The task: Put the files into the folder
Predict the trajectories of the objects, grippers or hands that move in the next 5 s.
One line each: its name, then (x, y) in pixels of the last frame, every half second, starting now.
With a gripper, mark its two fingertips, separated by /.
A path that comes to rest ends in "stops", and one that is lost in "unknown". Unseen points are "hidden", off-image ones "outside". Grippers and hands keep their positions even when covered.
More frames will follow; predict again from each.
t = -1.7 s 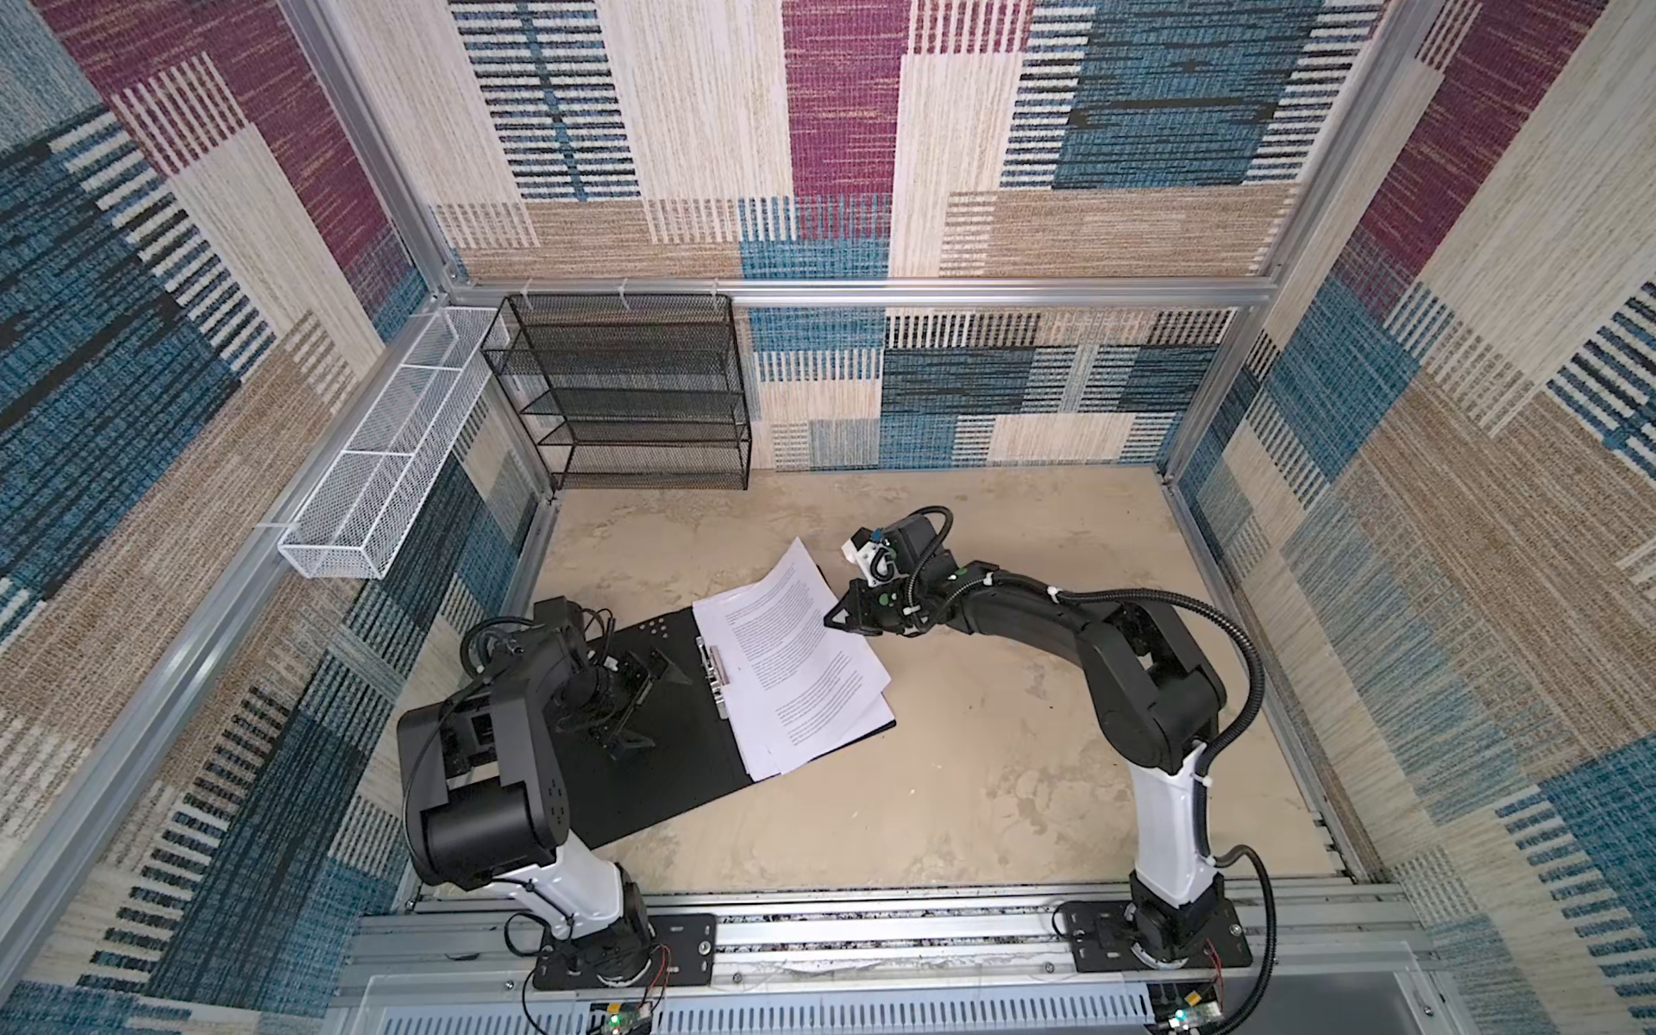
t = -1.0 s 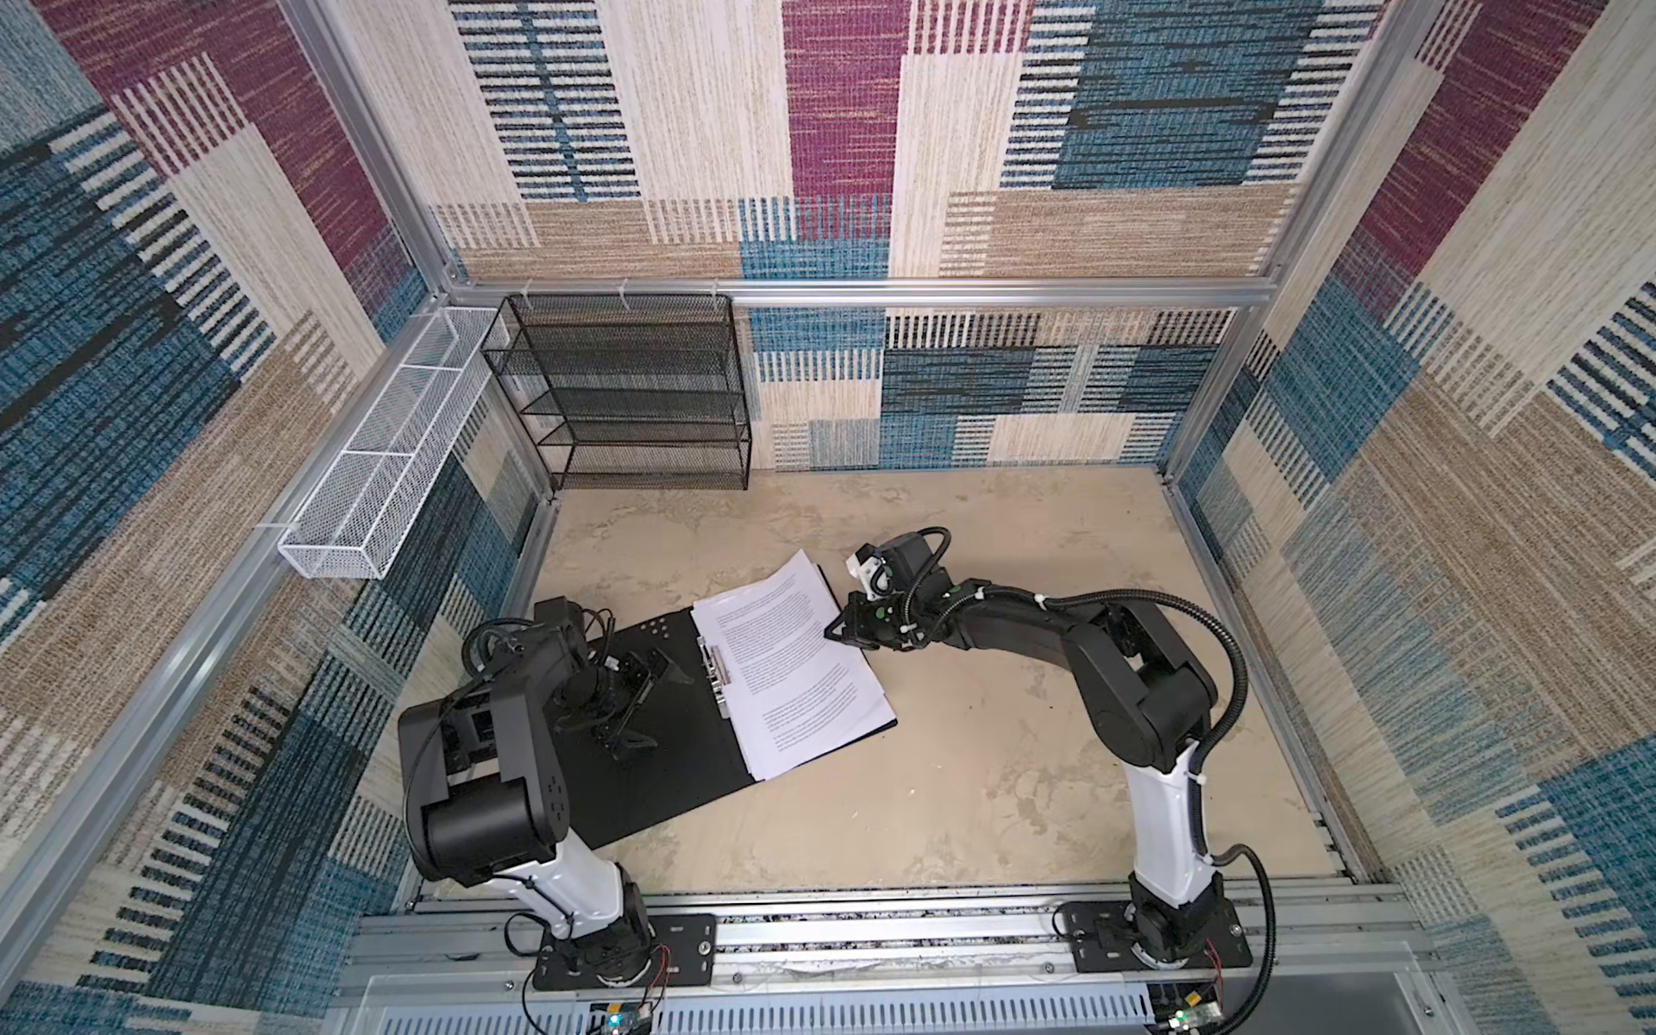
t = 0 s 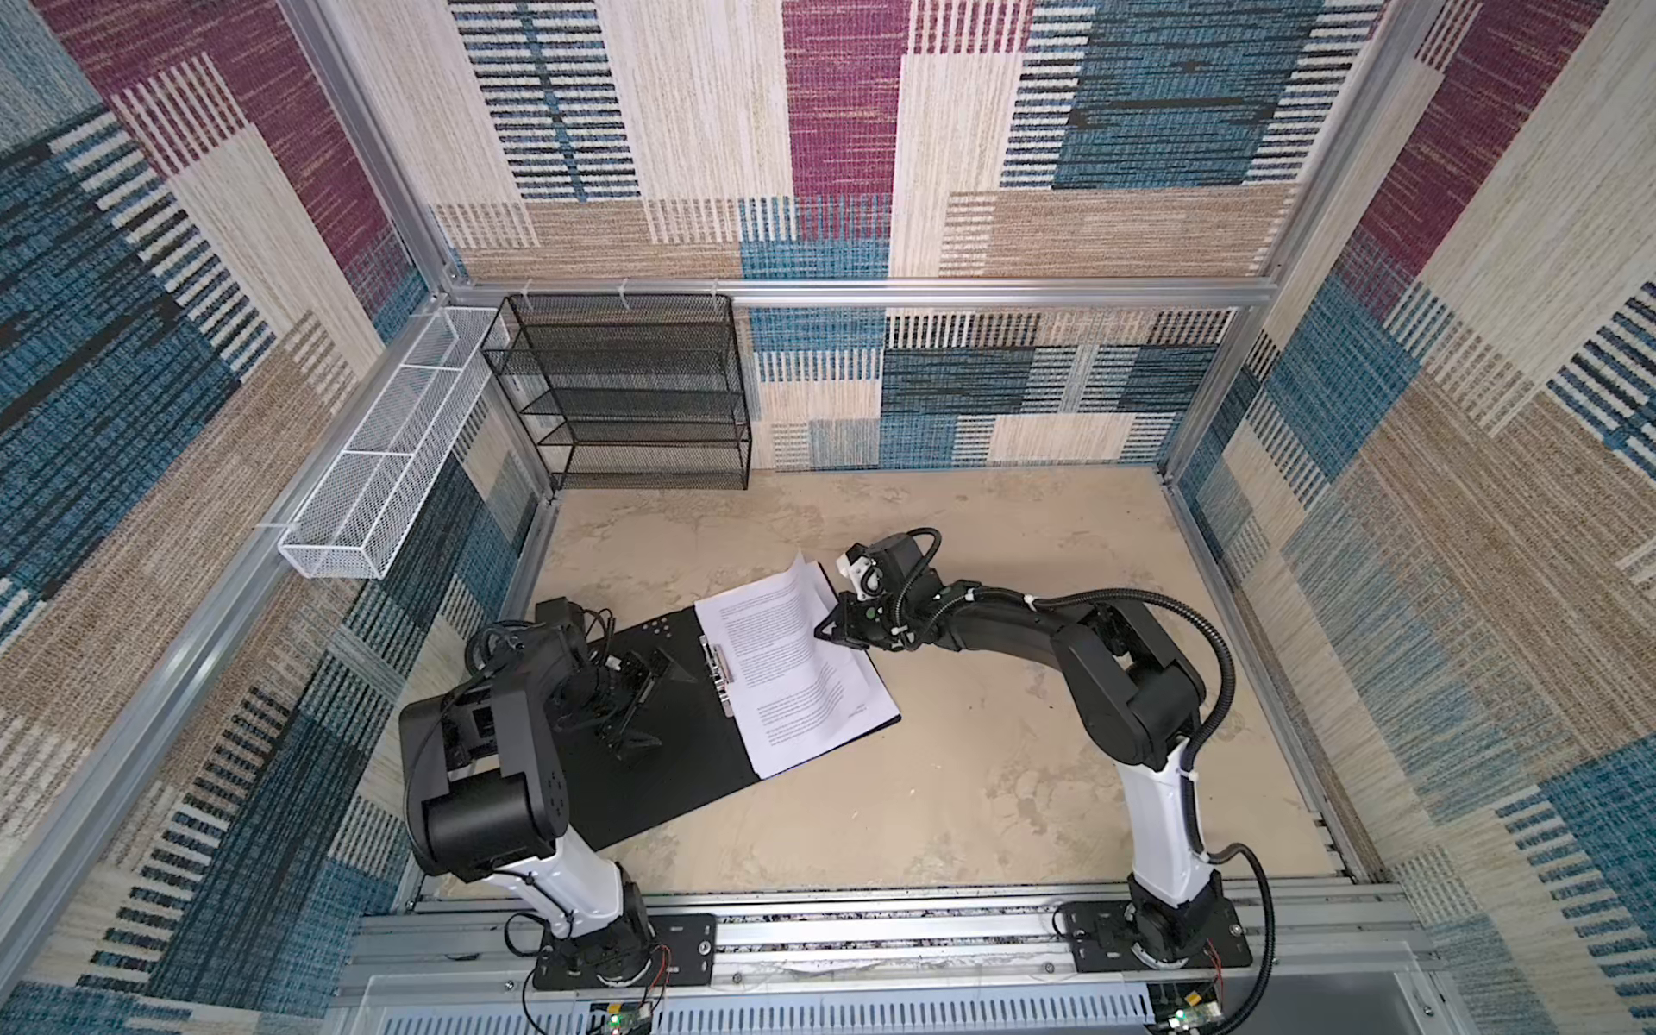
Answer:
robot's left gripper: (661, 738)/(694, 680) (662, 738)/(694, 680) (689, 736)/(725, 681) (689, 668)/(725, 619) (711, 634)/(738, 586) (724, 634)/(747, 588) (733, 628)/(753, 582) (737, 629)/(753, 583) (697, 569)/(728, 525) (686, 623)/(705, 598) (709, 641)/(717, 632)
robot's right gripper: (816, 632)/(817, 632) (816, 625)/(849, 634) (837, 589)/(889, 597) (826, 601)/(852, 600) (796, 622)/(798, 622) (795, 647)/(798, 647) (789, 649)/(791, 649) (785, 649)/(787, 649) (788, 649)/(790, 648) (762, 622)/(781, 617) (730, 638)/(750, 628)

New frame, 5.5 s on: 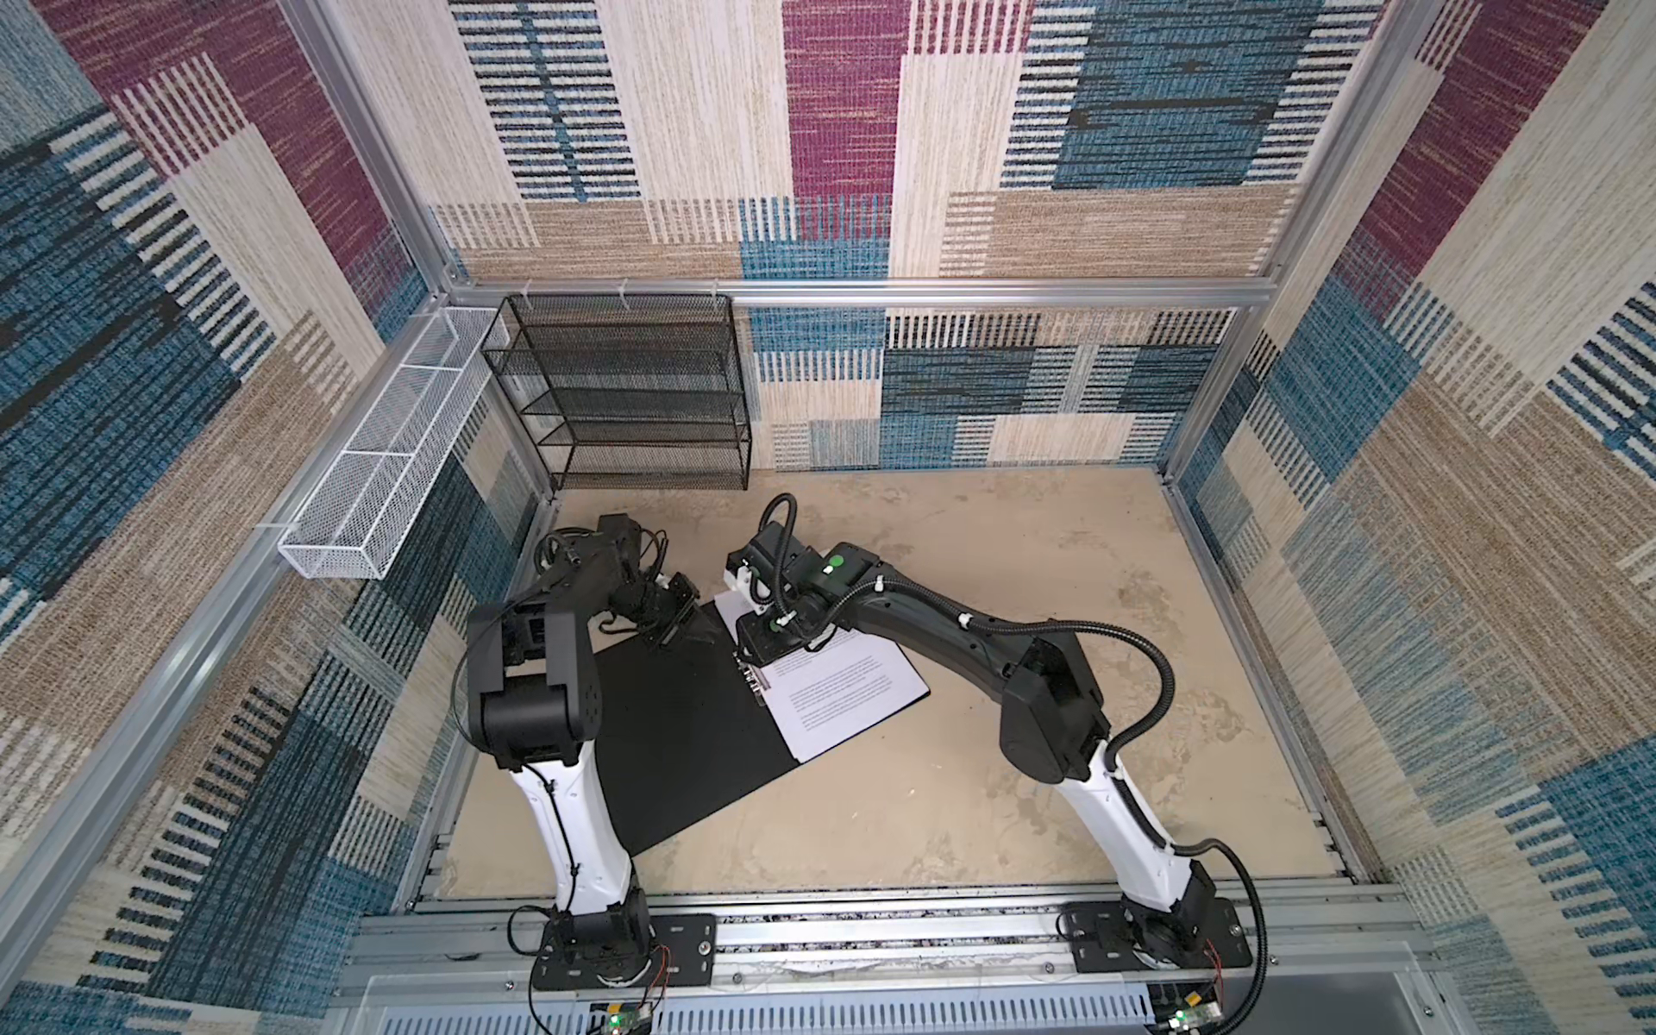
robot's left gripper: (715, 637)/(721, 629) (741, 648)/(747, 639) (731, 649)/(738, 642) (734, 652)/(739, 647) (737, 654)/(740, 652) (739, 655)/(739, 654) (744, 658)/(744, 658) stops

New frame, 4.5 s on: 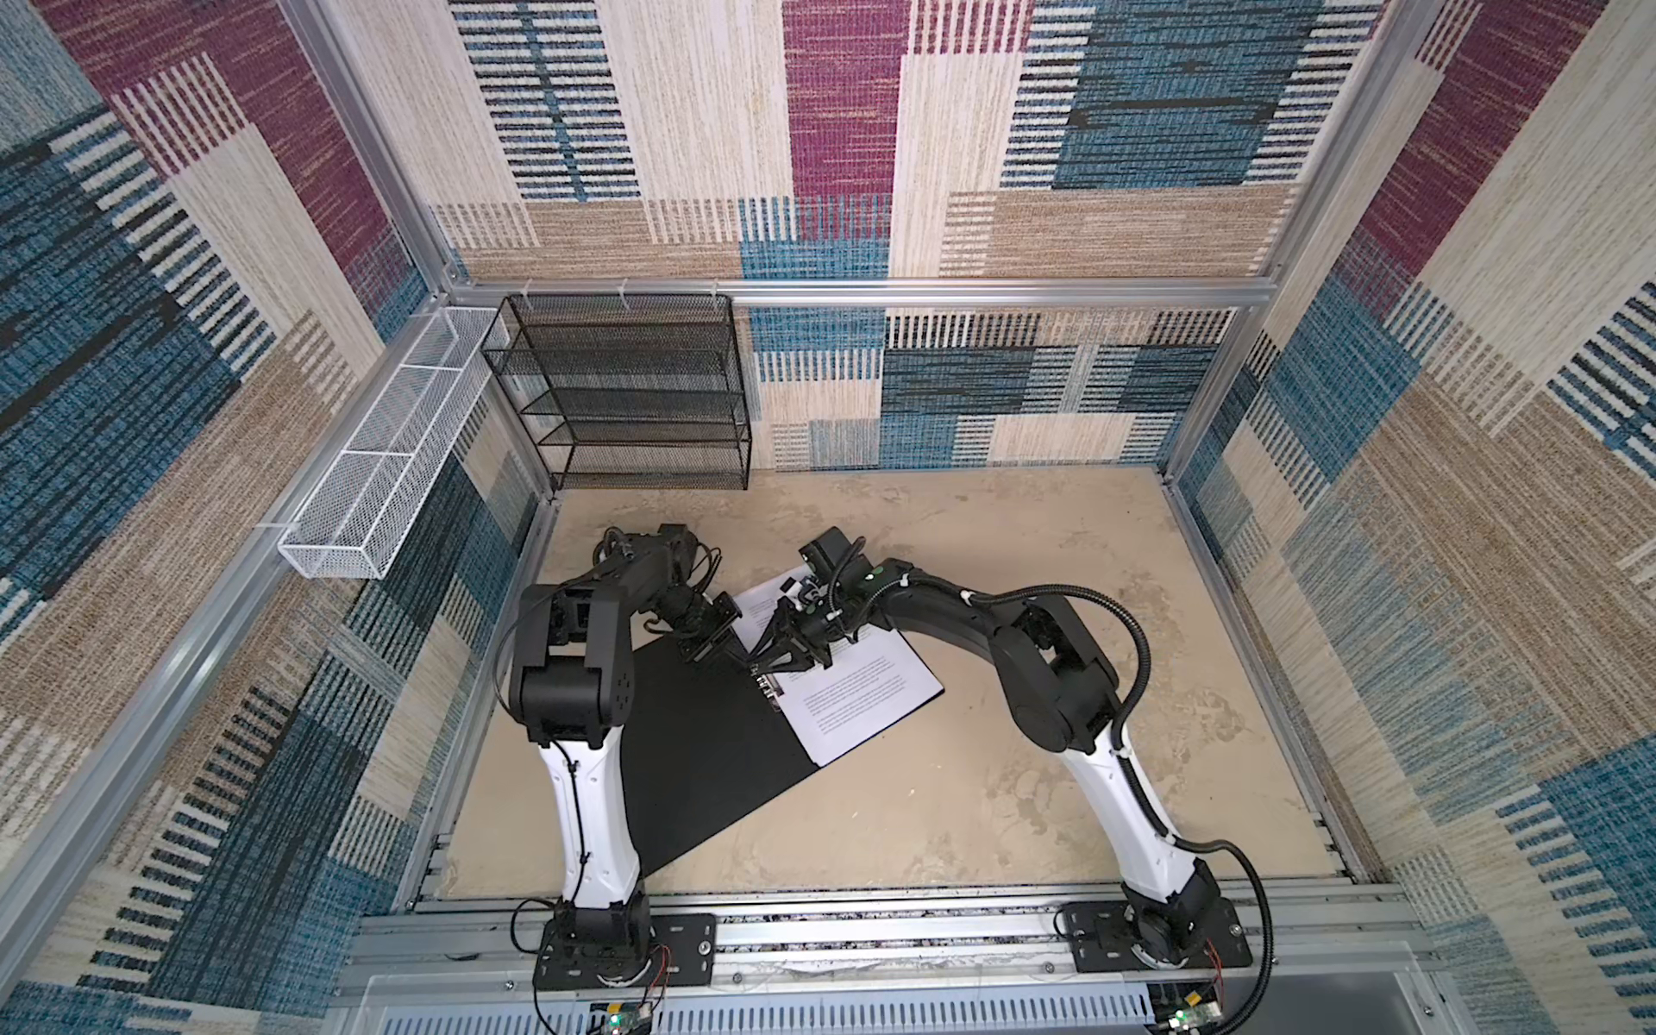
robot's right gripper: (746, 662)/(756, 671) (753, 672)/(761, 679) (755, 674)/(761, 679) (763, 683)/(764, 684) (768, 688)/(769, 689) (775, 688)/(776, 689) (777, 689)/(778, 690) (781, 692)/(782, 692) (786, 690)/(787, 690) (790, 691)/(791, 691) (799, 682)/(800, 682)

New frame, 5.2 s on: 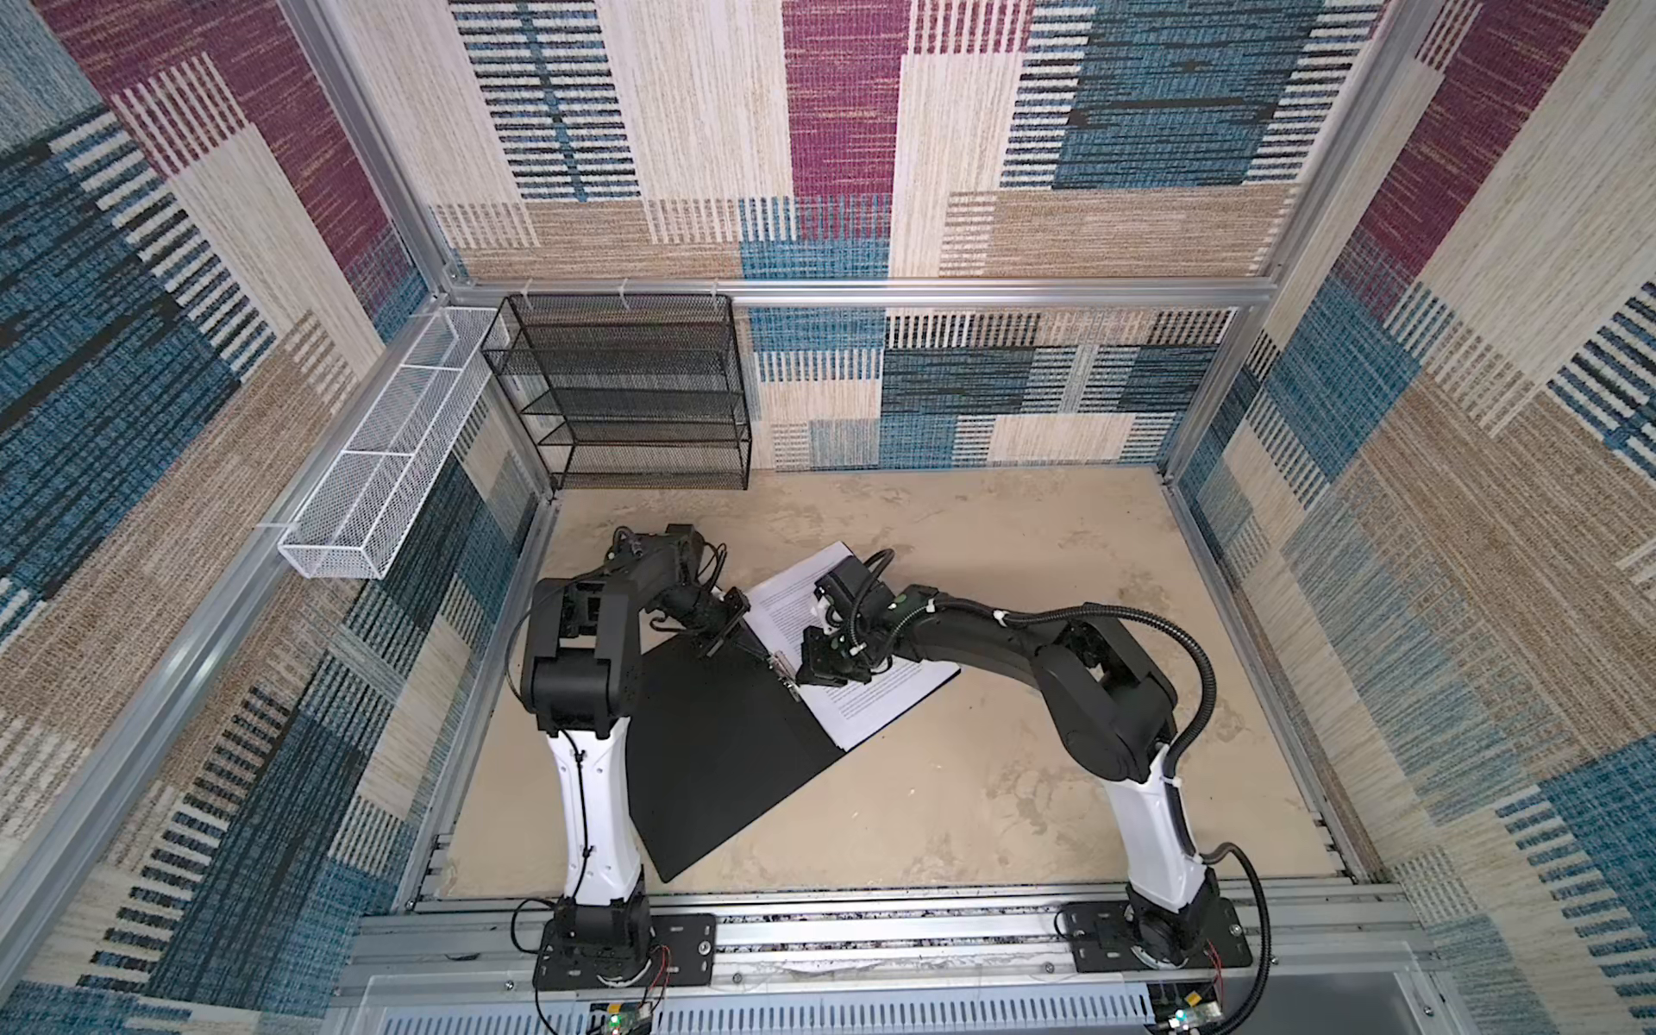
red folder with black interior: (763, 691) (763, 691) (763, 691) (763, 691) (763, 691) (763, 691) (763, 691) (767, 689) (771, 686) (775, 684) (793, 673)
white printed paper sheets: (846, 644) (846, 644) (846, 644) (846, 644) (846, 644) (846, 644) (846, 644) (850, 644) (855, 643) (861, 642) (879, 636)
robot's left gripper: (766, 661)/(767, 661) (766, 661)/(767, 661) (767, 661)/(767, 661) (767, 661)/(767, 661) (767, 661)/(767, 661) (767, 661)/(767, 661) (767, 662)/(767, 661) (767, 662)/(768, 661) (770, 661)/(770, 661) (773, 653)/(773, 652) (810, 626)/(828, 613)
robot's right gripper: (802, 676)/(802, 676) (802, 686)/(803, 686) (798, 687)/(799, 687) (797, 683)/(798, 684) (799, 687)/(800, 687) (795, 687)/(795, 687) (792, 688)/(793, 688) (792, 687)/(793, 688) (780, 667)/(788, 669) (808, 605)/(836, 609) (911, 599)/(957, 613)

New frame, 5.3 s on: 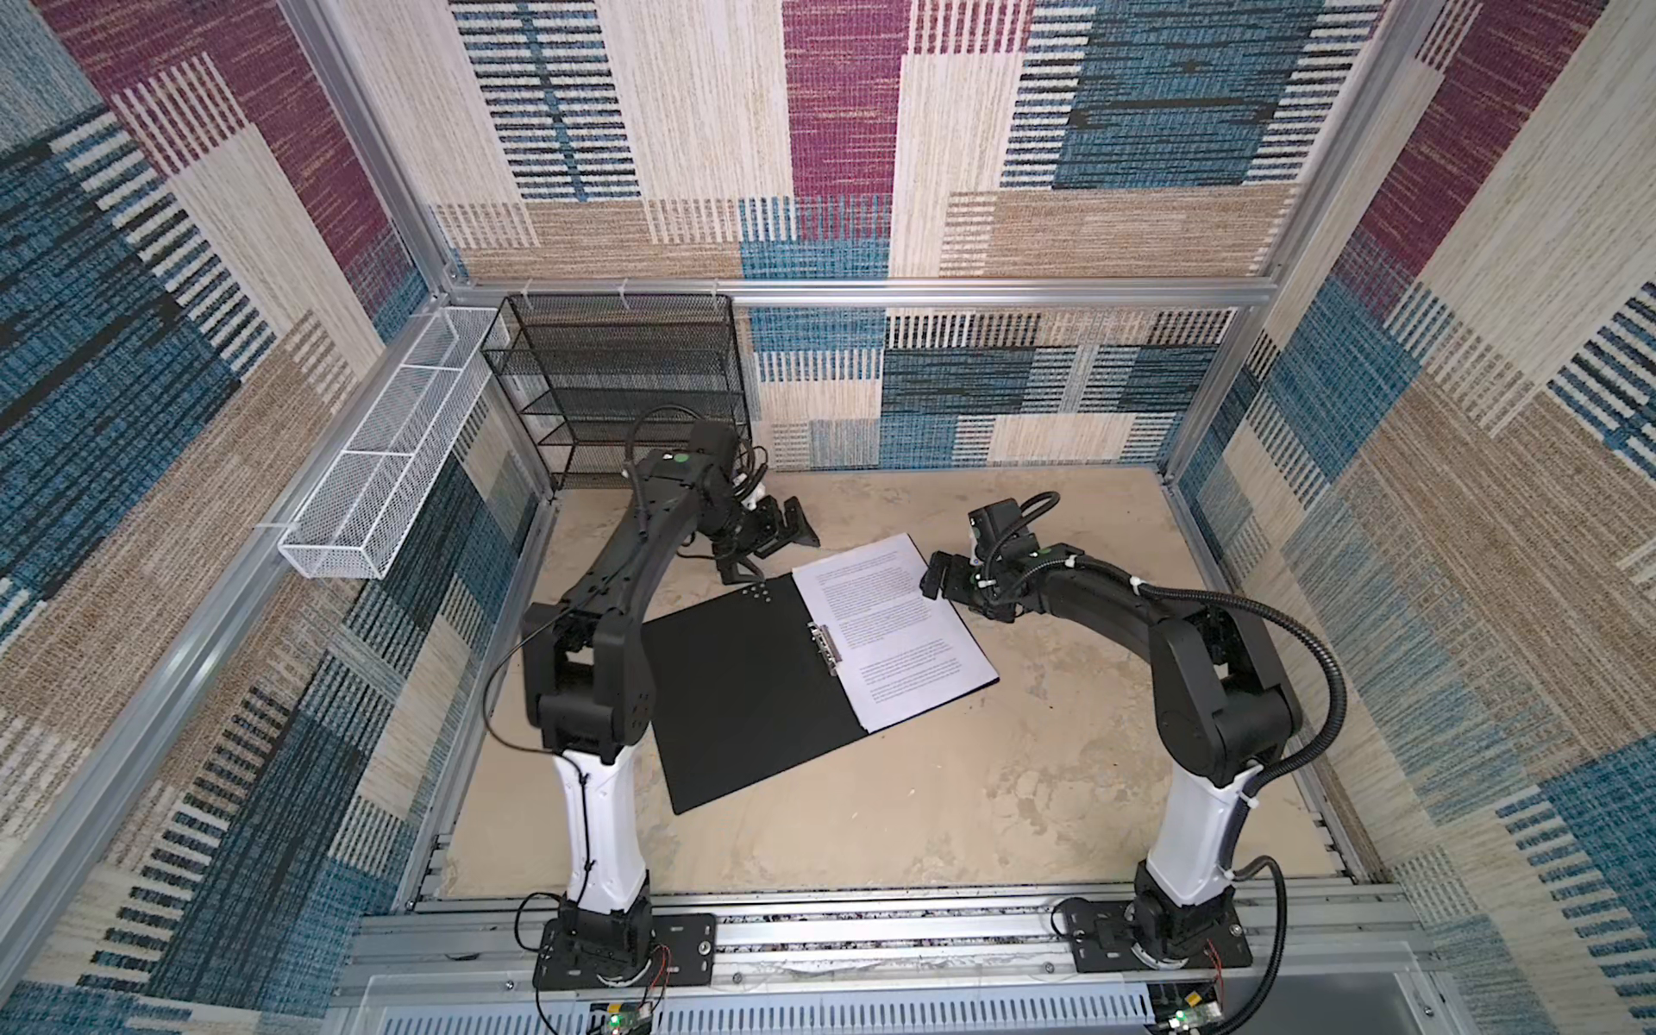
red folder with black interior: (805, 665) (805, 665) (800, 665) (797, 655) (803, 633) (788, 633) (801, 642) (805, 644) (818, 642) (859, 644) (859, 644)
white printed paper sheets: (893, 631) (893, 631) (885, 629) (882, 618) (882, 612) (822, 638) hidden hidden hidden hidden hidden
robot's left gripper: (765, 576)/(814, 545) (640, 714)/(686, 664) (645, 732)/(687, 683) (650, 711)/(687, 663) (648, 649)/(680, 602) (728, 591)/(761, 554) (771, 578)/(809, 542) (718, 608)/(762, 572) (736, 629)/(782, 598) (783, 623)/(829, 600) (686, 551)/(741, 521)
robot's right gripper: (924, 583)/(976, 600) (912, 589)/(960, 605) (900, 586)/(945, 600) (897, 584)/(941, 596) (897, 582)/(941, 593) (844, 612)/(886, 619) (907, 594)/(952, 621) (869, 588)/(914, 603) (851, 625)/(895, 636) (889, 635)/(935, 653) (952, 553)/(1003, 575)

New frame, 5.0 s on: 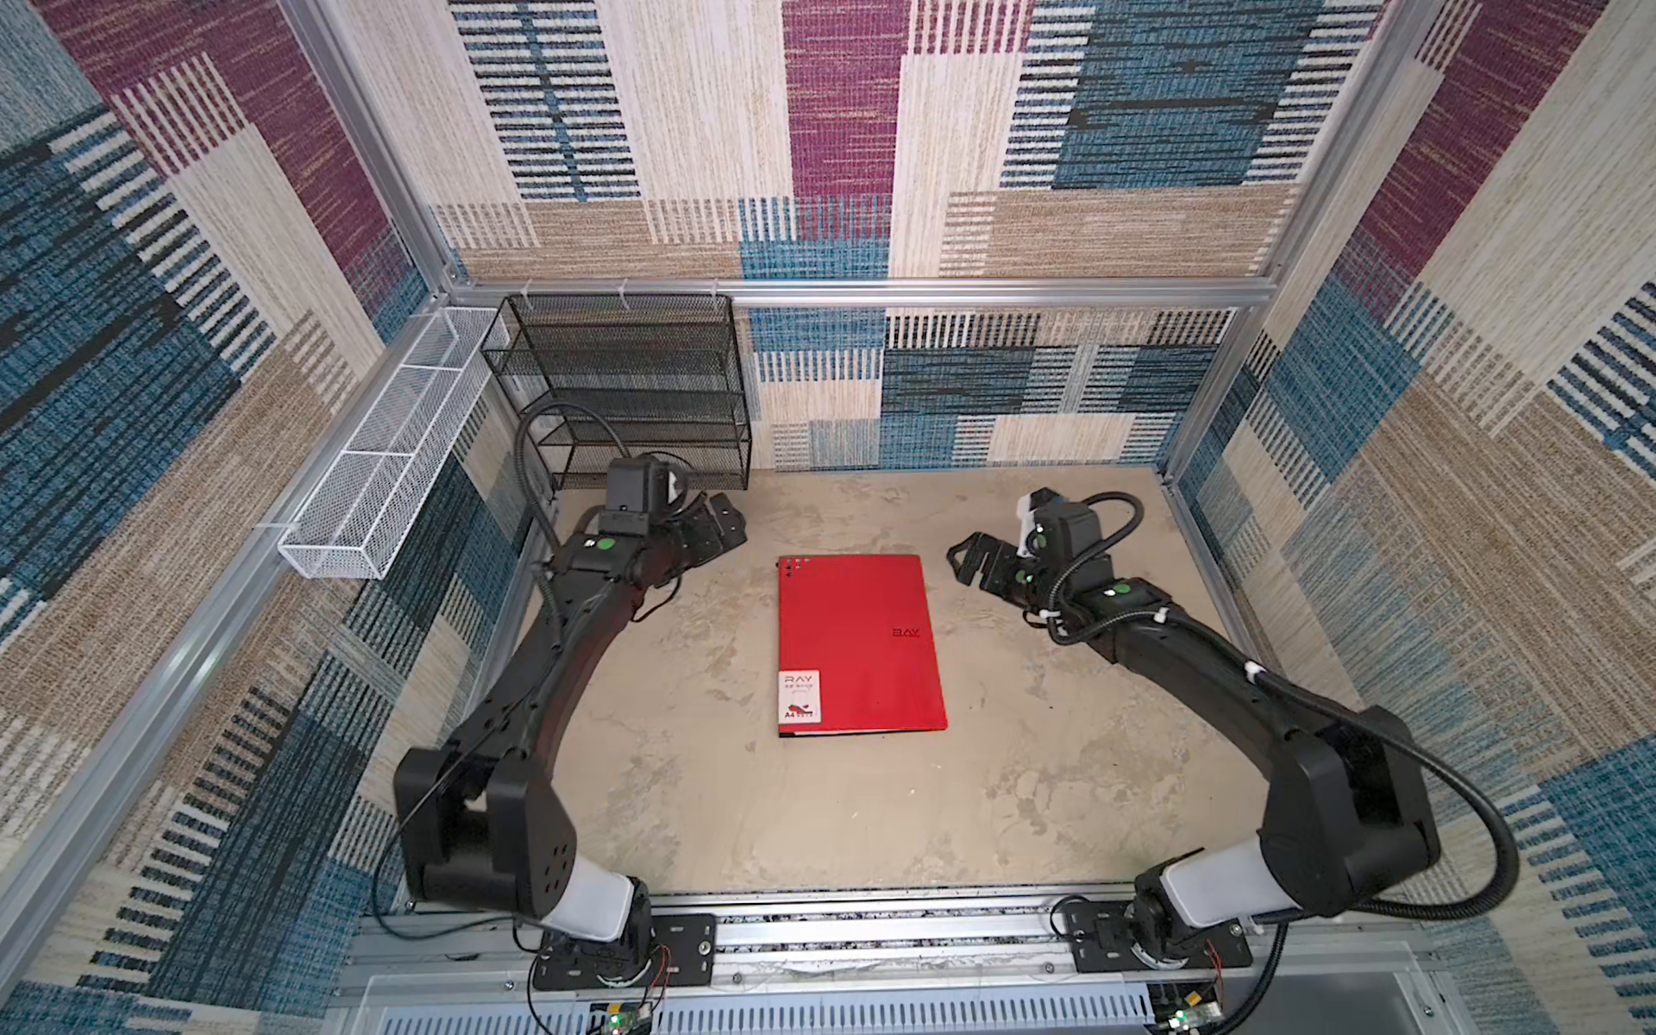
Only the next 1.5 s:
robot's left gripper: (686, 551)/(741, 521) (566, 676)/(631, 647) (601, 644)/(664, 629) (606, 632)/(669, 619)
robot's right gripper: (952, 553)/(1003, 575) (1064, 591)/(1132, 603) (1085, 614)/(1151, 624) (1068, 597)/(1133, 598)

